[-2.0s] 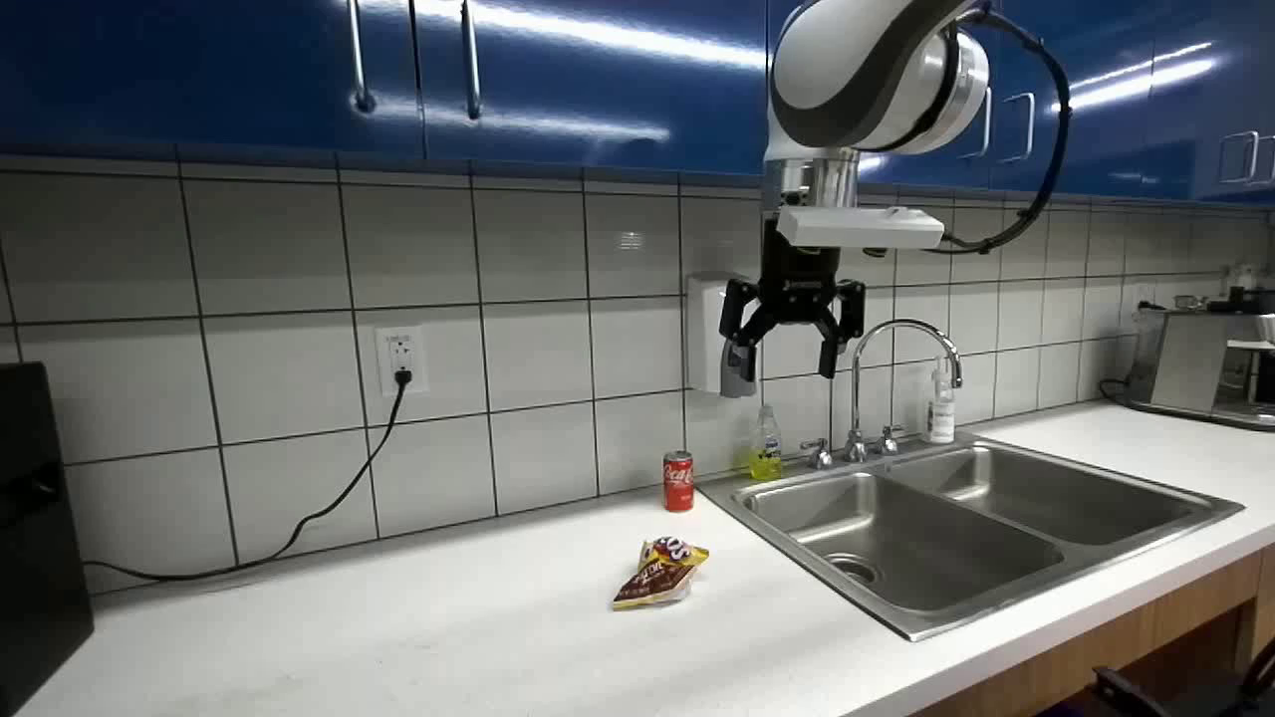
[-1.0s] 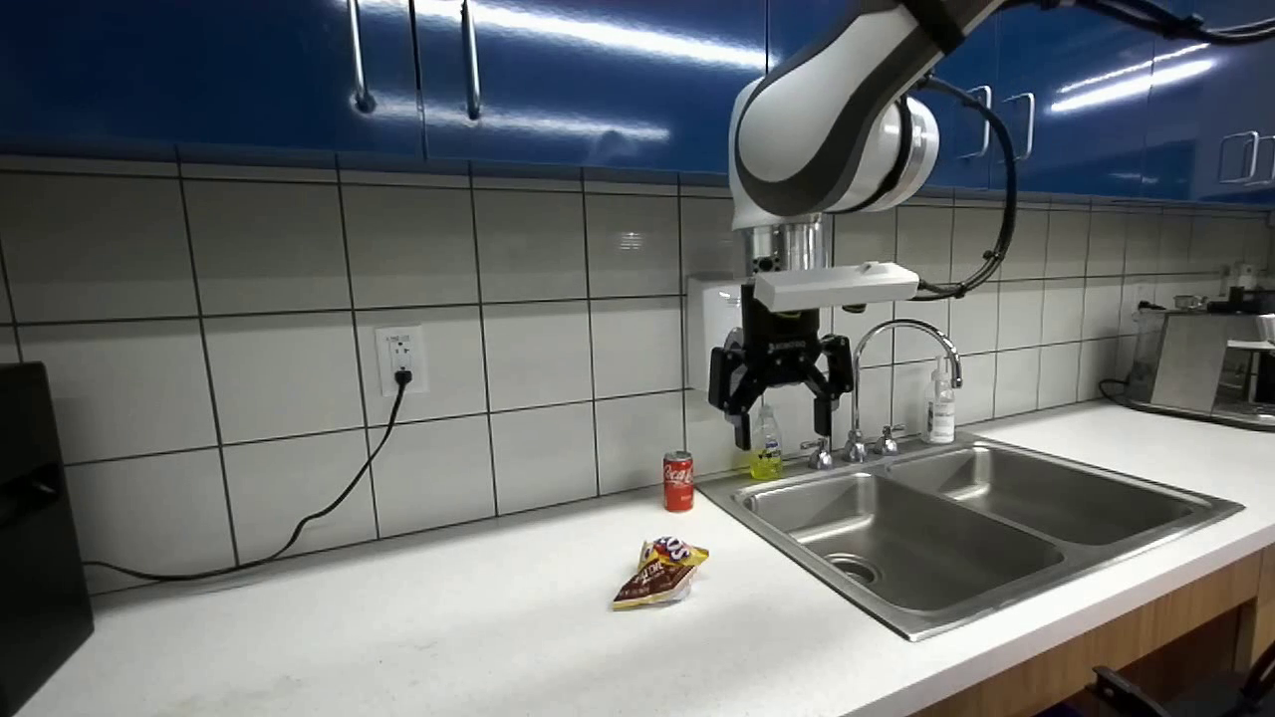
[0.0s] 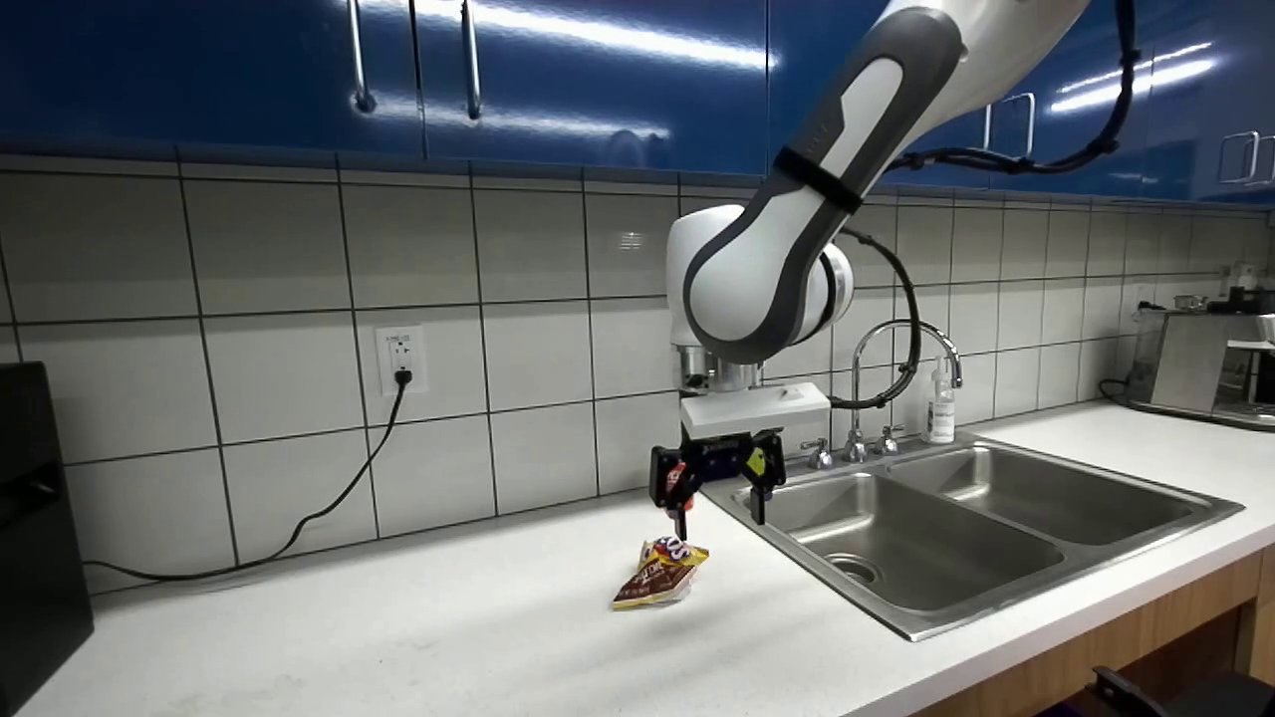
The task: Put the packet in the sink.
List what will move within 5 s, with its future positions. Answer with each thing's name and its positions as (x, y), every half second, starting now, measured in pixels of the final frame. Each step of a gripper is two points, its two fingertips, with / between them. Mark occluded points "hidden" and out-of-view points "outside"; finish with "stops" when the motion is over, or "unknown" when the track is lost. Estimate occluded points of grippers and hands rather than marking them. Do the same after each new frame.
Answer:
brown and yellow snack packet: (661, 572) (661, 572) (661, 572) (661, 572) (661, 572) (661, 572) (661, 572) (664, 573) (669, 574) (664, 565) (661, 544)
gripper: (753, 519)/(685, 535) (710, 526)/(642, 541) (693, 532)/(629, 542) (692, 532)/(630, 541) (698, 540)/(637, 544) (695, 544)/(635, 544) (696, 549)/(637, 548) (686, 558)/(652, 557) (666, 561)/(665, 561) (661, 558)/(661, 558) (649, 525)/(648, 525)

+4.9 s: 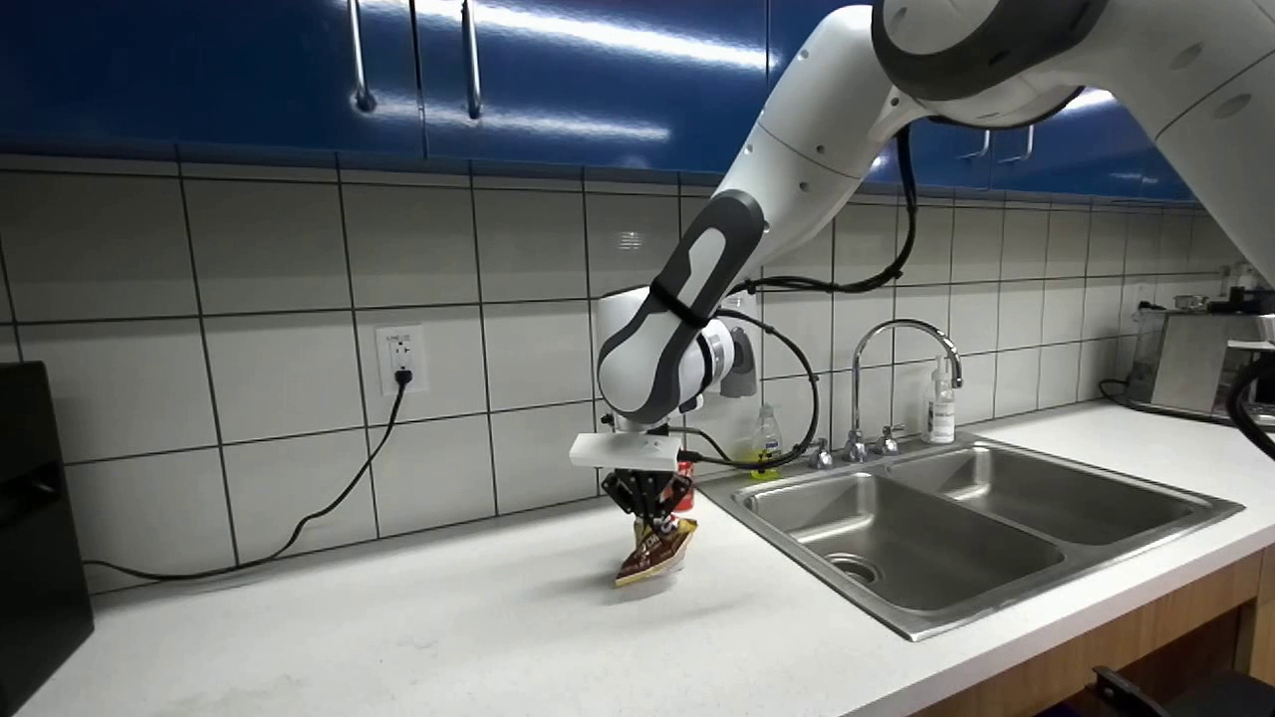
brown and yellow snack packet: (655, 550) (675, 528) (695, 506) (745, 492) (797, 491) (844, 486) (873, 482) (894, 509) (902, 540) (906, 565) (909, 584)
gripper: (652, 536)/(651, 536) (649, 510)/(649, 510) (689, 497)/(689, 497) (739, 483)/(738, 483) (791, 482)/(790, 482) (839, 479)/(839, 479) (868, 474)/(867, 474) (890, 497)/(889, 497) (897, 533)/(897, 533) (898, 563)/(897, 563) (900, 581)/(899, 581)

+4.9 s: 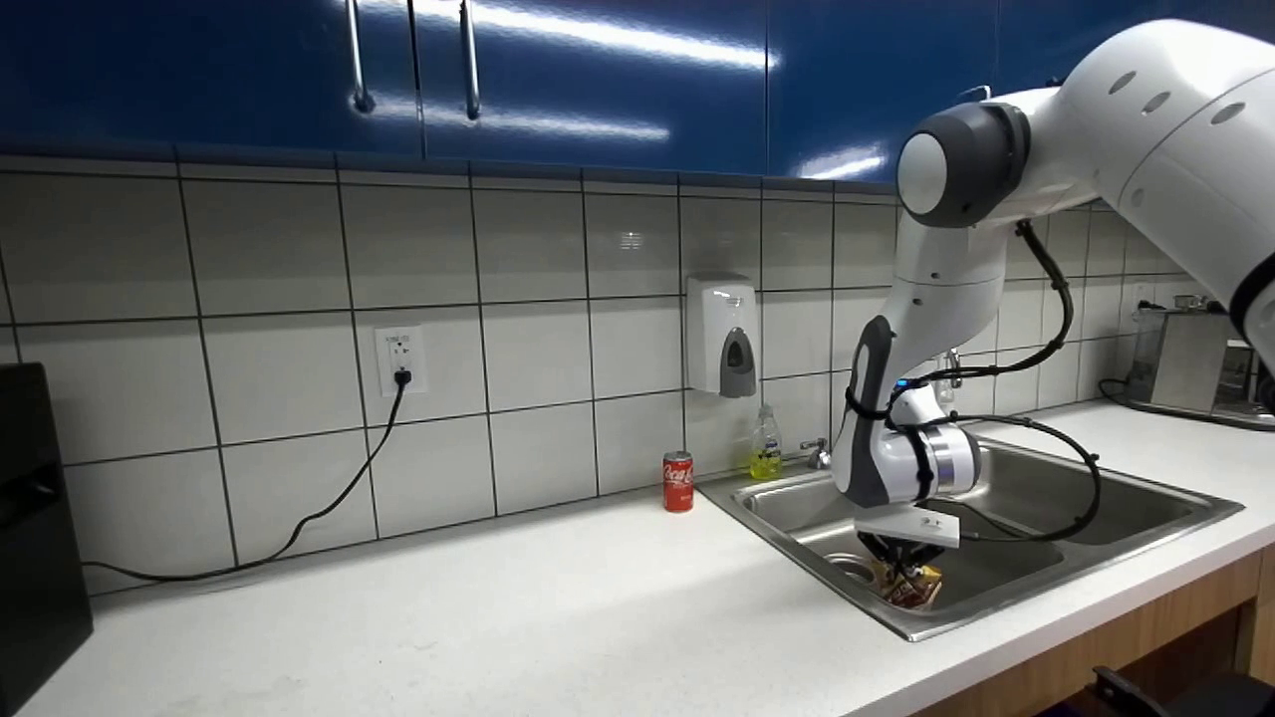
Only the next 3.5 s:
gripper: (900, 580)/(899, 580) (909, 582)/(889, 579) (910, 559)/(860, 551) (904, 535)/(849, 529) (902, 524)/(847, 528) (905, 526)/(849, 536) stops

